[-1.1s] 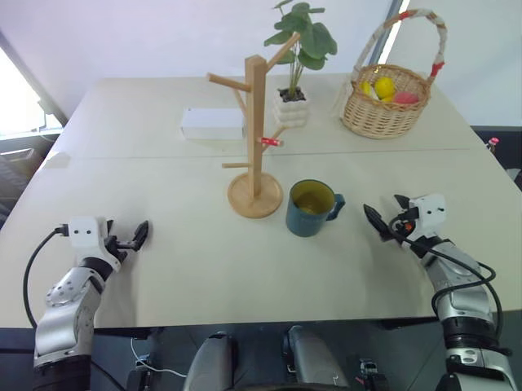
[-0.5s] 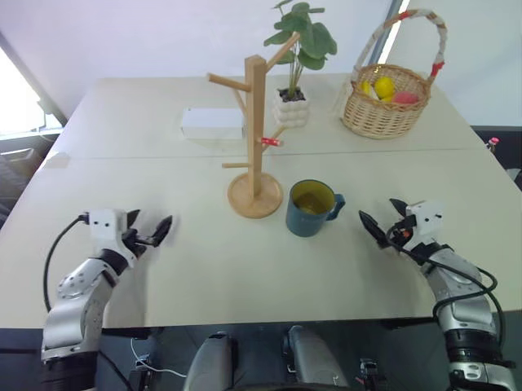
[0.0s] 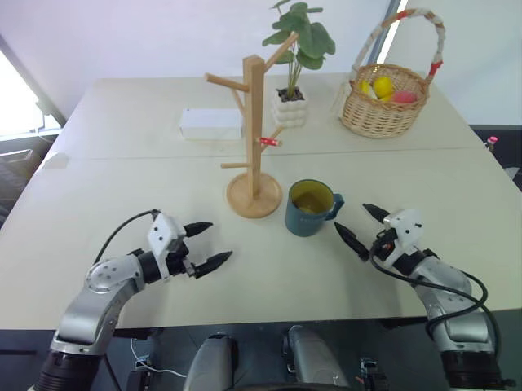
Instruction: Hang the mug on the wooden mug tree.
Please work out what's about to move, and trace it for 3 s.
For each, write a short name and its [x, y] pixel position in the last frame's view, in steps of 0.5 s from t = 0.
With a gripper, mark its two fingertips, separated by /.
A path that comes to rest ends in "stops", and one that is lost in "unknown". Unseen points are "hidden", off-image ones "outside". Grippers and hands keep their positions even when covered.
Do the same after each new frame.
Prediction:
blue mug with yellow-green interior: [312, 208] [312, 208] [313, 210] [303, 201] [277, 176] [267, 168] [263, 171]
left gripper: [213, 224]/[232, 252] [229, 226]/[247, 259] [230, 220]/[250, 253] [223, 206]/[244, 237] [208, 183]/[231, 211] [198, 174]/[223, 202] [195, 172]/[220, 200]
right gripper: [334, 222]/[363, 204] [329, 211]/[357, 191] [329, 212]/[345, 197] [320, 189]/[325, 182] [292, 147]/[296, 141] [278, 139]/[282, 133] [273, 146]/[277, 139]

